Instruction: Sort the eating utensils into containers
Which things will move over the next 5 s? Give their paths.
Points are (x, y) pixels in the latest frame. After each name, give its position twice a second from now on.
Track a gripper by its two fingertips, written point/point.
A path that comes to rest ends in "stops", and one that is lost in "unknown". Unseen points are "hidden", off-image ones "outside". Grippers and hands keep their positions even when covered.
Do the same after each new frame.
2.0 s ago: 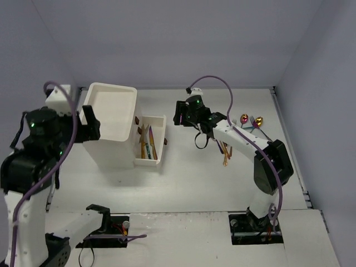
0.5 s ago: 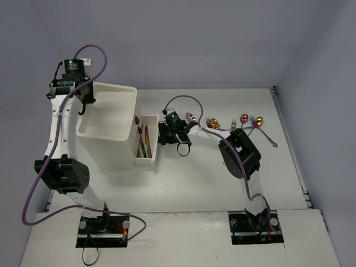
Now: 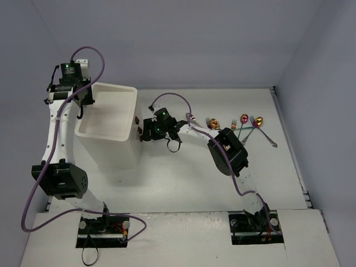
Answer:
white drawer with brown tab: (125, 129) (125, 129) (125, 129) (125, 129) (125, 129) (125, 129) (131, 129) (146, 129) stops
robot's left gripper: (89, 100)/(91, 100) (89, 100)/(91, 100) (89, 100)/(91, 99) (89, 100)/(91, 99) (89, 100)/(91, 99) (89, 100)/(91, 99) (89, 100)/(91, 99) (89, 100)/(91, 99) (80, 90)/(94, 89) (64, 130)/(84, 128) (84, 161)/(101, 160)
robot's right gripper: (143, 139)/(150, 138) (143, 141)/(150, 139) (146, 129)/(150, 125) (145, 132)/(148, 125) (138, 136)/(141, 129) (140, 134)/(142, 129) (146, 131)/(146, 131) (167, 131)/(167, 131) (174, 124)/(183, 115) (211, 131)/(224, 128) (228, 143)/(236, 145)

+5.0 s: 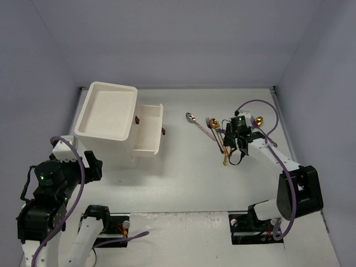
ornate gold spoon: (226, 147) (226, 147) (226, 146) (227, 139) (191, 119) (157, 121) (145, 127) hidden hidden hidden hidden
silver spoon with pink handle: (201, 126) (201, 126) (201, 126) (201, 126) (201, 126) (201, 126) (201, 126) hidden (201, 126) (200, 126) (195, 111)
slender rose-gold fork: (224, 140) (224, 140) (224, 140) (225, 136) (196, 138) (193, 139) hidden (192, 139) (192, 139) (192, 139) (190, 143)
robot's right gripper: (228, 143)/(236, 144) (228, 147)/(233, 148) (225, 145)/(229, 145) (227, 142)/(227, 142) (196, 114)/(196, 114) (161, 118)/(161, 118) (143, 121)/(152, 122) (188, 108)/(198, 106) (193, 127)/(201, 124) (196, 127)/(199, 126) (198, 122)/(199, 122)

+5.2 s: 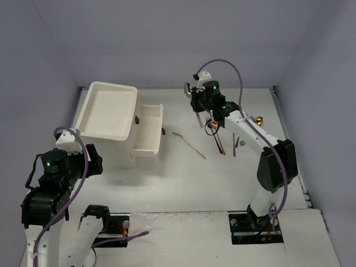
silver spoon with pink handle: (194, 105) (160, 112) (142, 130) (140, 133) stops
plain gold spoon: (218, 136) (218, 136) (218, 136) (218, 136) (218, 136) (219, 136) (220, 135) (194, 127) (161, 123) (152, 133) (154, 133)
robot's right gripper: (191, 103)/(192, 103) (151, 110)/(152, 110) (152, 114)/(161, 115) (218, 116)/(226, 117) (219, 135)/(226, 135) (218, 132)/(222, 131) (219, 131)/(219, 131) (208, 106)/(208, 106) (154, 115)/(154, 115) (154, 115)/(163, 116) (248, 111)/(259, 115)

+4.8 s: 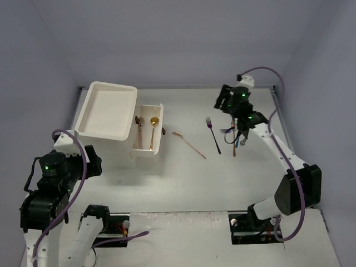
iridescent spoon with pink bowl: (241, 130) (241, 130) (241, 130) (241, 130) (241, 130) (241, 130) (241, 130) (241, 130) (245, 115) (235, 95) (168, 111)
iridescent fork with teal handle: (238, 129) (238, 129) (238, 129) (236, 128) (236, 128) (237, 128) (237, 129) (237, 129) (229, 124) (218, 125) (217, 125)
robot's right gripper: (218, 101)/(229, 104) (248, 132)/(256, 135) (240, 131)/(246, 133) (239, 130)/(242, 131) (239, 119)/(242, 120) (238, 124)/(241, 125) (240, 126)/(243, 127) (243, 125)/(243, 125) (247, 107)/(247, 107) (238, 86)/(238, 86) (167, 101)/(167, 101)

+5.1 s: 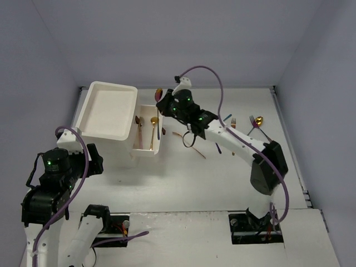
iridescent spoon with pink bowl: (159, 113) (147, 132) stops
ornate iridescent spoon with gold bowl: (251, 131) (251, 131) (251, 131) (251, 131) (251, 131) (248, 129) (240, 124) (218, 116) (185, 117) (145, 116) (144, 131)
ornate iridescent fork: (263, 131) (263, 131) hidden (263, 131) (263, 131) (260, 131) (254, 128) (248, 126) (249, 133) stops
robot's left gripper: (85, 159)/(102, 157) (85, 159)/(102, 157) (85, 159)/(102, 157) (85, 159)/(102, 157) (86, 159)/(102, 157) (86, 159)/(102, 157) (86, 159)/(102, 157) (85, 159)/(102, 157) (85, 159)/(102, 157) (86, 159)/(102, 157) (68, 145)/(87, 143)
robot's right gripper: (159, 105)/(159, 105) (147, 108)/(157, 109) (249, 105)/(258, 110) (250, 132)/(256, 136) (249, 129)/(254, 132) (251, 130)/(251, 130) (236, 126)/(236, 126) (224, 112)/(224, 112) (179, 117)/(179, 117) (142, 113)/(147, 114) (150, 113)/(159, 113)

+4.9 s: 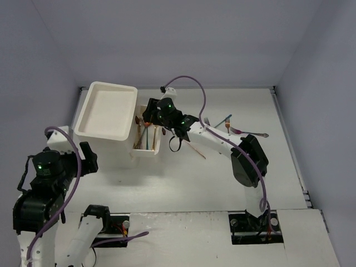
white drawer with brown tab: (147, 130) (147, 130) (147, 130) (145, 130) (135, 129) (125, 129) (125, 129) (125, 129) (125, 129) hidden hidden
white drawer with brown tab: (121, 118) (121, 118) (121, 118) (121, 118) (121, 118) (121, 118) (121, 118) (121, 118) (125, 118) (134, 119) (140, 120)
plain gold spoon: (155, 133) (155, 133) (155, 133) (152, 133) (142, 132) hidden hidden hidden hidden hidden hidden
iridescent spoon with pink bowl: (147, 132) (147, 132) (147, 132) (145, 132) (136, 131) hidden hidden hidden hidden hidden hidden
ornate iridescent spoon with gold bowl: (144, 131) (144, 131) (144, 131) (142, 131) (134, 130) hidden hidden hidden hidden hidden hidden
robot's left gripper: (78, 155)/(96, 153) (74, 106)/(93, 106) (77, 99)/(92, 98) (88, 99)/(90, 99) stops
robot's right gripper: (145, 115)/(154, 116) (173, 110)/(182, 110) (174, 126)/(182, 124) (168, 132)/(176, 130) (153, 130)/(161, 127) (139, 130)/(146, 126) (143, 126)/(147, 120) (139, 125)/(142, 117) (135, 125)/(137, 119) (138, 121)/(138, 121) (165, 120)/(165, 120)

